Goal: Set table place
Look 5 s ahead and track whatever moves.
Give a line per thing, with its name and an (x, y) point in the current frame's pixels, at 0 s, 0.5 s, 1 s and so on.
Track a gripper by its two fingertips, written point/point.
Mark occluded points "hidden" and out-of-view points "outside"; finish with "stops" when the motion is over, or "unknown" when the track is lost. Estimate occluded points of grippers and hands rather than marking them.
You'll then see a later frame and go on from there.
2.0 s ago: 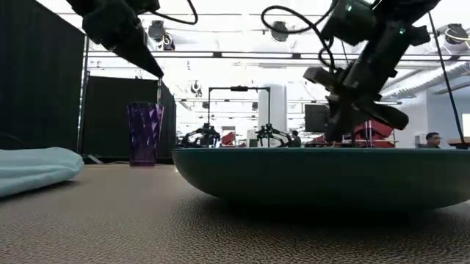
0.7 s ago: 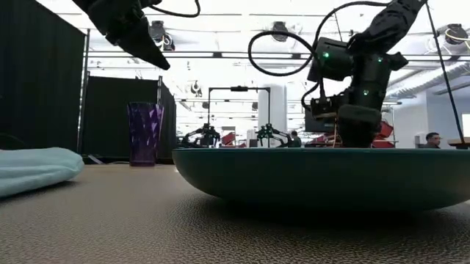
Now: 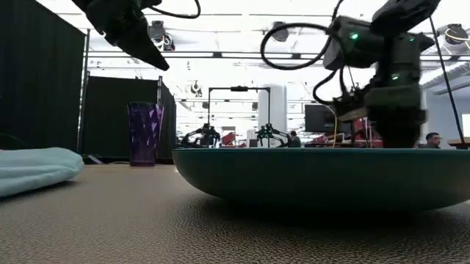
right gripper: (400, 169)/(396, 167) outside outside outside (389, 97)/(385, 95) (366, 146)/(361, 143) (354, 163)/(350, 159) (357, 169)/(354, 165) (359, 173)/(357, 170) (391, 178)/(387, 176) (467, 183)/(463, 181)

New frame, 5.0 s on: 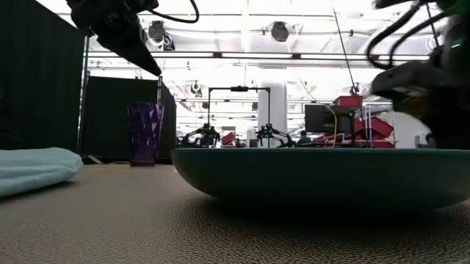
left gripper: (162, 73)/(159, 76) (162, 73)/(159, 76) (162, 73)/(159, 76) (162, 72)/(160, 75) (163, 69)/(161, 71) outside (166, 35)/(161, 40) (146, 82)/(138, 83) (143, 114)/(123, 115) (151, 126)/(126, 127) (148, 126)/(122, 126)
right gripper: (467, 183)/(463, 181) outside outside outside (439, 94)/(429, 90) outside (300, 64)/(300, 54) (287, 87)/(285, 78) (281, 75)/(282, 65) (281, 69)/(283, 58) (283, 61)/(287, 49)

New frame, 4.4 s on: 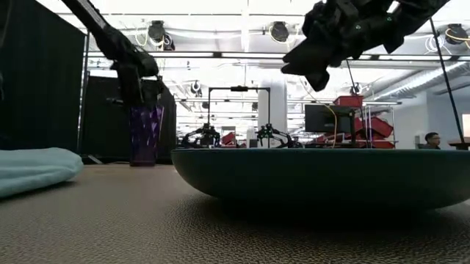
purple translucent cup: (145, 134) (139, 133) (134, 132) (128, 131) (126, 130) (123, 129) stops
iridescent metal fork: (112, 161) (112, 161) (112, 161) (112, 161) (112, 161) (112, 161) (112, 161) (112, 161) (112, 161) (107, 161) (107, 151)
left gripper: (152, 126)/(126, 127) (149, 126)/(122, 126) (146, 126)/(118, 125) (142, 126)/(115, 125) (141, 125)/(113, 123) (139, 123)/(111, 120) (138, 123)/(110, 120) (140, 127)/(112, 123) (141, 132)/(112, 128) (134, 143)/(115, 141) (120, 142)/(116, 142)
right gripper: (281, 70)/(283, 59) (282, 63)/(286, 50) (284, 55)/(289, 41) (286, 48)/(292, 32) (284, 44)/(291, 29) (283, 41)/(290, 26) (283, 40)/(290, 25) (287, 49)/(294, 35) (287, 51)/(295, 36) (289, 43)/(297, 27) (287, 34)/(297, 19)

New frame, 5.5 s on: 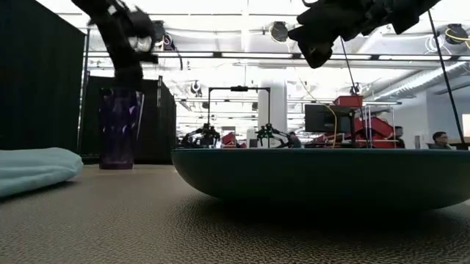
iridescent metal fork: (126, 110) (149, 44) (159, 6) (136, 39) (128, 50) (130, 45) (132, 40) (161, 42) (190, 44) (197, 52) (206, 54)
left gripper: (128, 109)/(125, 109) (160, 40)/(156, 40) outside (134, 43)/(132, 45) (138, 39)/(135, 41) (143, 33)/(140, 35) (148, 27)/(145, 29) (168, 37)/(165, 39) (188, 47)/(184, 48) (198, 56)/(193, 57) (209, 57)/(204, 58)
right gripper: (287, 34)/(297, 18) (277, 38)/(282, 26) (269, 15)/(272, 1) (270, 13)/(275, 0) (270, 16)/(276, 4) (271, 24)/(275, 11) (271, 32)/(274, 18) (257, 32)/(259, 15) (243, 32)/(244, 13) (239, 44)/(240, 24) (239, 53)/(240, 34)

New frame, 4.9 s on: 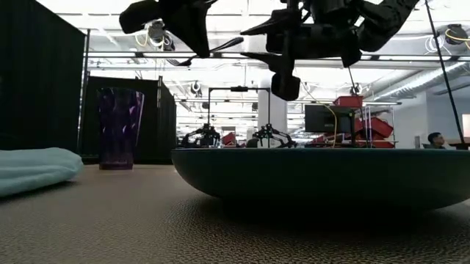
iridescent metal fork: (205, 54) (213, 55) (221, 57) (223, 56) (229, 51) (237, 44) (238, 41) (240, 38) (242, 33) (241, 30) (237, 29)
left gripper: (208, 56)/(203, 57) (216, 59)/(211, 60) (225, 61)/(220, 62) (228, 58)/(222, 60) (233, 50)/(228, 55) (238, 37)/(233, 48) (229, 38)/(224, 42) (235, 29)/(228, 31) (249, 20)/(237, 23) (247, 22)/(235, 23) (245, 21)/(235, 21)
right gripper: (239, 54)/(240, 34) (239, 53)/(240, 33) (240, 54)/(240, 34) (241, 60)/(241, 50) (241, 63)/(241, 58) (238, 64)/(238, 59) (239, 69)/(238, 65) (240, 69)/(240, 65) (241, 62)/(241, 58) (242, 56)/(240, 52) (245, 51)/(239, 46)

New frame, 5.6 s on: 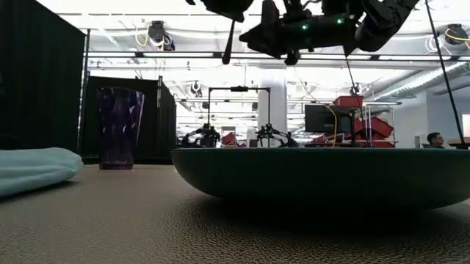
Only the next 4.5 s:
iridescent metal fork: (232, 28) (174, 12) hidden hidden hidden (25, 68) (18, 92) (17, 101) (14, 118) (24, 158)
right gripper: (248, 45)/(239, 38) (279, 54)/(269, 48) (288, 69)/(279, 64) (296, 72)/(289, 65) (305, 71)/(301, 64) (317, 71)/(315, 62) (327, 71)/(326, 60) stops

